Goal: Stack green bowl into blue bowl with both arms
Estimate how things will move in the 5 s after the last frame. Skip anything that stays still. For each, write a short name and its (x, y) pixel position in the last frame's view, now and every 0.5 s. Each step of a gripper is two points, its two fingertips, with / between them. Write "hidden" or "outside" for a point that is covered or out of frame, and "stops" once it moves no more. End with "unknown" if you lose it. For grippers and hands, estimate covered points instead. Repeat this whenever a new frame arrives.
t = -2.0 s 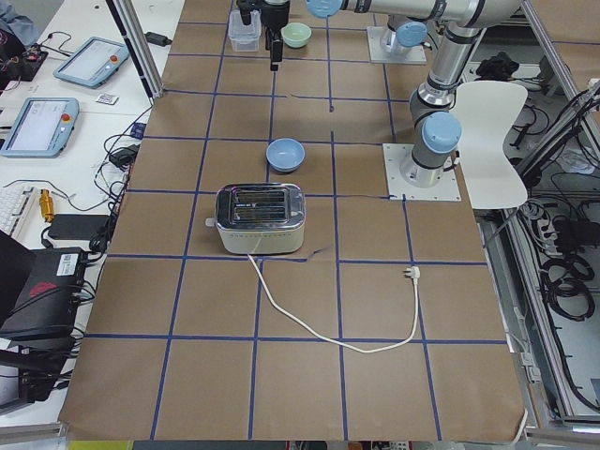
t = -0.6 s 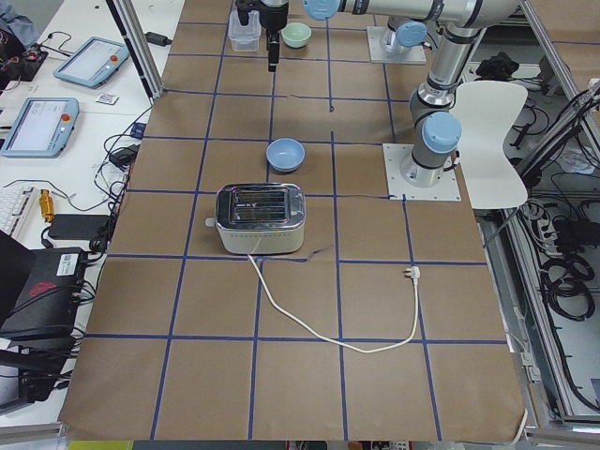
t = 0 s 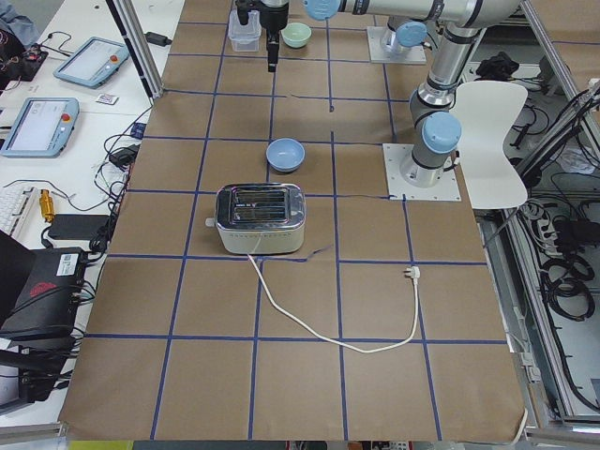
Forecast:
blue bowl: (285, 155) (285, 155) (285, 155) (285, 155) (285, 155) (285, 155) (285, 155) (282, 147) (274, 126) (280, 101) (284, 88)
robot's left gripper: (274, 73)/(273, 55) (274, 75)/(274, 57) (275, 79)/(276, 61) (275, 104)/(277, 85) (278, 131)/(279, 111) (285, 163)/(285, 144) (289, 172)/(289, 162) (287, 171)/(287, 167) (277, 147)/(277, 146) (284, 108)/(284, 108) (292, 101)/(292, 101)
robot's right gripper: outside outside outside outside outside outside (288, 5)/outside (290, 29)/(294, 17) (293, 41)/(296, 29) (293, 47)/(297, 36) (296, 50)/(298, 42)

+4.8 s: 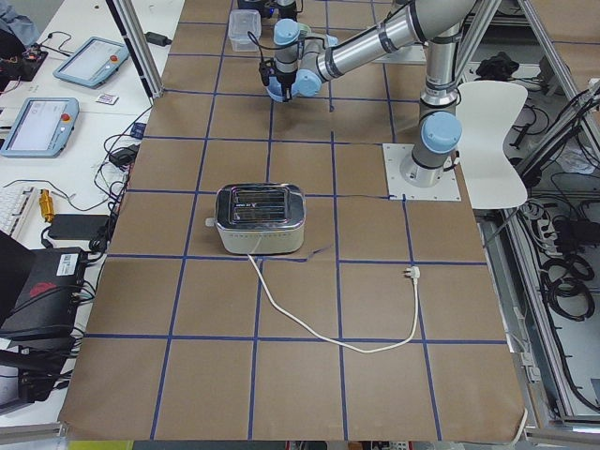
green bowl: (296, 35) (296, 34) (295, 34) (292, 34) (289, 34) (291, 51) (293, 65) (294, 75) (292, 81) (290, 86) (289, 87)
robot's left gripper: (289, 102)/(288, 101) (294, 101)/(294, 100) (293, 101)/(292, 95) (279, 96)/(278, 78) (268, 86)/(270, 67) (272, 74)/(273, 54) (271, 74)/(271, 55) (272, 77)/(272, 58) stops
robot's right gripper: (294, 50)/(297, 39) (297, 49)/(298, 45) (295, 45)/(295, 44) (287, 37)/(287, 36) (285, 45)/(285, 44) (284, 69)/(285, 68) (287, 84)/(288, 83) (289, 89)/(289, 88) (286, 90)/(287, 89) (277, 90)/(287, 77) (271, 59)/(281, 45)

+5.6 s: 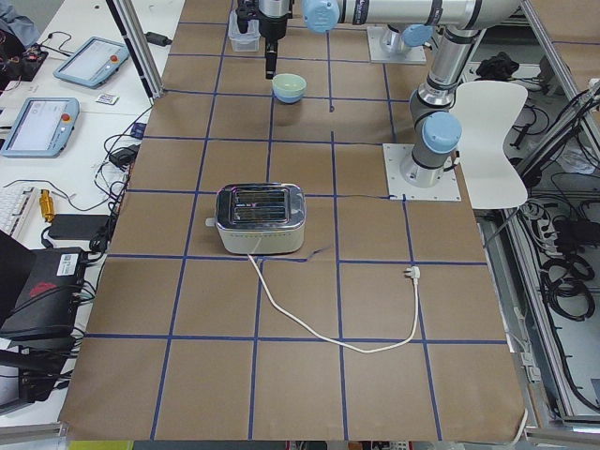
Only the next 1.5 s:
robot's right gripper: (292, 20)/(294, 7) (304, 8)/outside outside outside

